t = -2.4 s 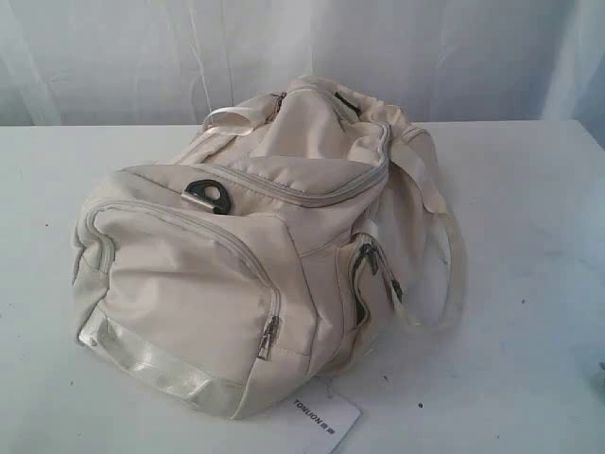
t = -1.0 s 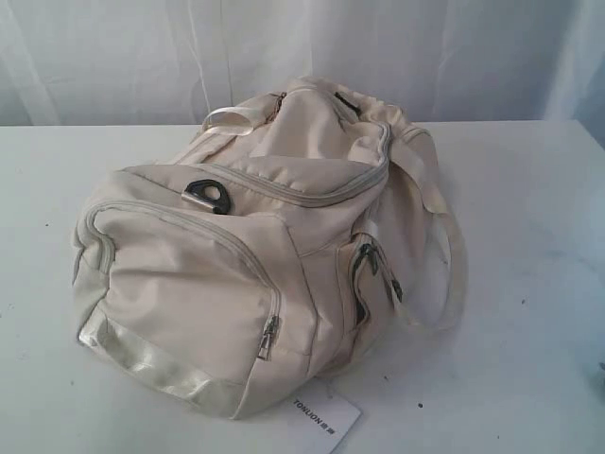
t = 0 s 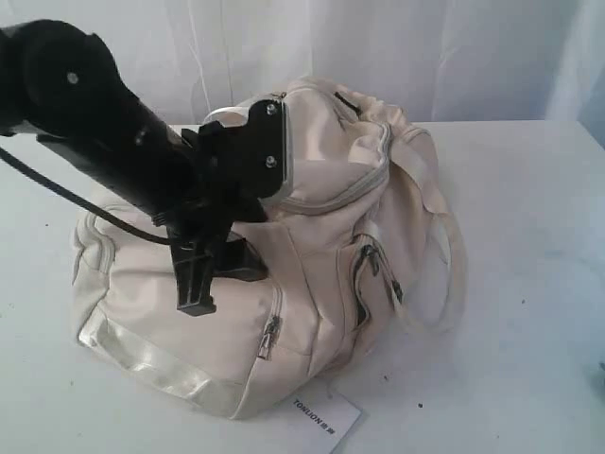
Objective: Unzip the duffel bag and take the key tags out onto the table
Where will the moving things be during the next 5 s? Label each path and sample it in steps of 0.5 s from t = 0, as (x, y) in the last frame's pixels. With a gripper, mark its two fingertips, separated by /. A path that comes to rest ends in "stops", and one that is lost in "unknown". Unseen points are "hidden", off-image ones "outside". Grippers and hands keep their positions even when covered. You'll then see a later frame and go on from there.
cream duffel bag: (255, 252) (243, 265) (232, 278) (227, 286) (227, 288) (230, 292) (238, 301) (241, 302) stops
robot's left gripper: (258, 220)/(264, 276) (146, 307)/(144, 320) (69, 324)/(68, 339) (90, 320)/(90, 335) (100, 328)/(101, 344) (113, 333)/(114, 348) (87, 311)/(90, 326) (77, 295)/(82, 308) (77, 309)/(83, 322) (77, 308)/(84, 324) (70, 300)/(88, 339)
robot's right gripper: outside outside outside (508, 168)/(508, 168) (340, 129)/(395, 123) (362, 200)/(366, 199) (416, 242)/(421, 242) (411, 220)/(452, 210) (305, 108)/(341, 82) (287, 160)/(311, 114) (317, 167)/(324, 152)

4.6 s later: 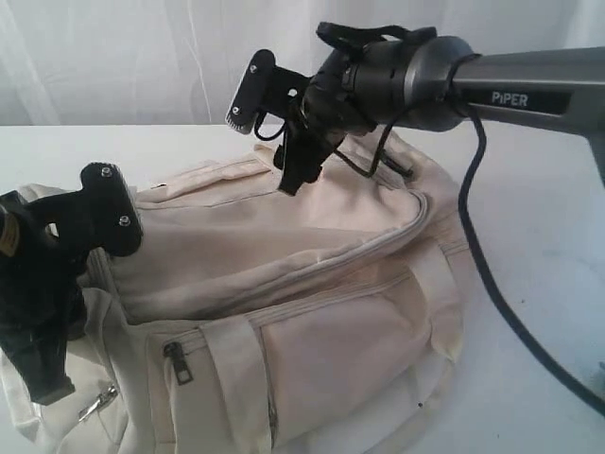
cream duffel bag: (244, 303) (244, 303) (251, 299) (255, 301) (270, 299) (308, 306) (308, 308) (308, 308) (308, 308) (308, 305) (310, 302)
robot's left gripper: (74, 304)/(86, 331) (70, 300)/(88, 339) (60, 278)/(80, 318) (2, 208)/(51, 270) outside/(58, 235) (25, 146)/(83, 179) (158, 133)/(162, 133) (316, 131)/(324, 123) (354, 186)/(383, 168) (396, 170)/(399, 169) (394, 115)/(396, 115)
robot's right gripper: (293, 167)/(315, 120) (321, 152)/(324, 148) (319, 101)/(324, 97) (329, 114)/(334, 111) (361, 120)/(367, 117) (425, 151)/(431, 148) (418, 180)/(425, 177) (428, 160)/(457, 153) (469, 108)/(532, 94) (477, 100)/(540, 86) (456, 97)/(511, 85)

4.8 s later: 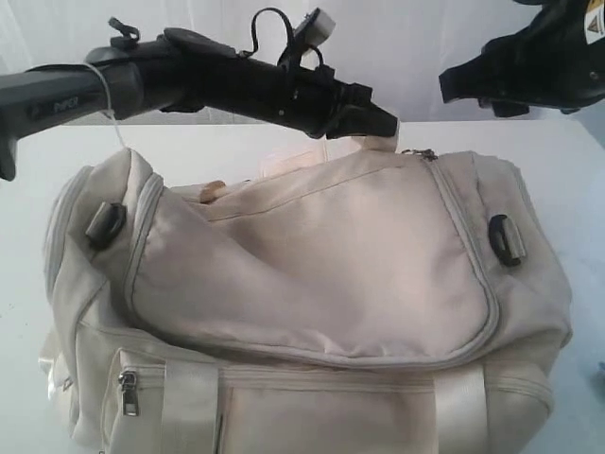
cream duffel bag: (308, 303) (312, 302) (316, 301) (315, 301) (310, 300) (297, 298) (289, 297) stops
robot's left gripper: (400, 130)/(402, 129) (394, 116)/(396, 115) (394, 116)/(396, 115) (393, 117)/(395, 116) (376, 113)/(379, 112) (358, 109)/(361, 109) (335, 104)/(338, 103) (335, 119)/(337, 119) (336, 131)/(338, 131) stops
robot's right gripper: (478, 98)/(535, 85) (428, 106)/(476, 102) (397, 143)/(429, 142) (416, 131)/(417, 130) (432, 117)/(433, 117) (450, 142)/(450, 142) (477, 207)/(477, 207) (470, 168)/(477, 168) (396, 157)/(448, 154) (403, 181)/(434, 179) (418, 192)/(450, 190)

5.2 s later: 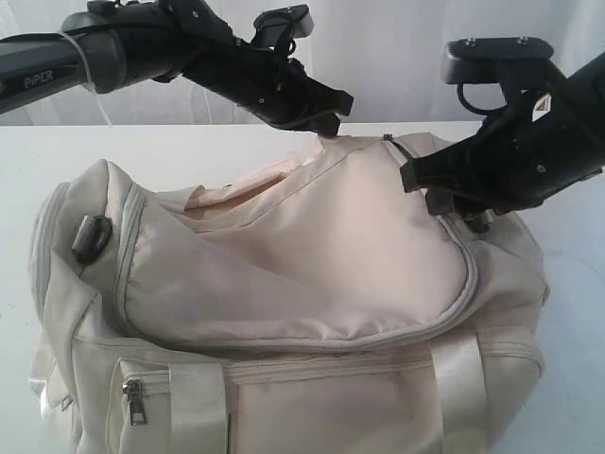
robot's left gripper: (335, 128)/(338, 128) (335, 127)/(338, 127) (335, 123)/(337, 123) (318, 128)/(345, 126) (294, 100)/(336, 104) (261, 110)/(293, 117) (228, 175)/(246, 180) (310, 371)/(318, 378) (411, 400)/(457, 438) (397, 345)/(434, 392) (393, 354)/(426, 402)
robot's right gripper: (425, 209)/(459, 207) (434, 278)/(469, 275) (434, 349)/(469, 346) (401, 388)/(433, 387) (396, 386)/(427, 386) (378, 383)/(408, 385) (359, 380)/(401, 373) (428, 267)/(500, 242) (433, 275)/(503, 250) (429, 295)/(487, 272) (430, 297)/(465, 284)

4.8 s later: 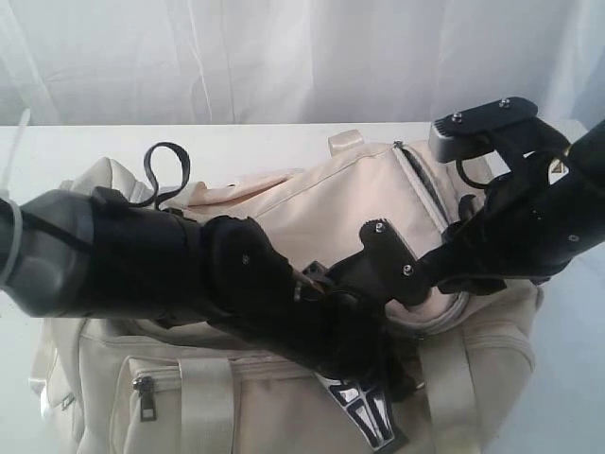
robot's left gripper: (395, 348)/(429, 397) (403, 358)/(417, 378) (413, 361)/(416, 365) (411, 368)/(414, 372) (395, 391)/(397, 396) (414, 386)/(432, 415) (410, 300)/(453, 353) (412, 293)/(461, 347) (420, 277)/(471, 330) (419, 283)/(475, 352) (390, 280)/(442, 344)
robot's right gripper: (426, 292)/(470, 276) (446, 289)/(451, 286) (437, 279)/(441, 277) (410, 282)/(451, 272) (401, 321)/(442, 311) (409, 238)/(412, 237) (410, 207)/(413, 207) (411, 202)/(414, 202) (409, 206)/(412, 207) (408, 198)/(411, 200) (414, 187)/(417, 189)

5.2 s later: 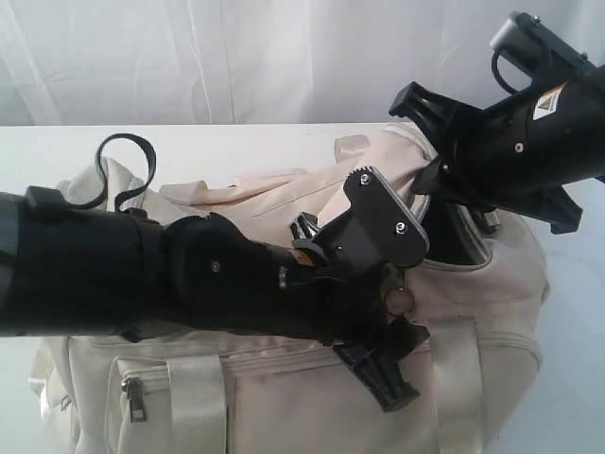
robot's left gripper: (388, 282)/(440, 344) (402, 307)/(411, 318) (418, 308)/(424, 314) (399, 316)/(404, 322) (330, 317)/(335, 322) (181, 328)/(185, 334) (36, 289)/(42, 295) (34, 245)/(39, 252) (69, 258)/(74, 265) (64, 249)/(69, 255) (65, 248)/(70, 254)
robot's right gripper: (414, 187)/(417, 189) (414, 189)/(417, 191) (418, 186)/(421, 188) (436, 194)/(438, 195) (445, 200)/(448, 201) (452, 200)/(455, 201) (462, 202)/(465, 203) (450, 224)/(488, 217) (258, 275)/(291, 199) (140, 337)/(165, 236) (142, 307)/(152, 280)

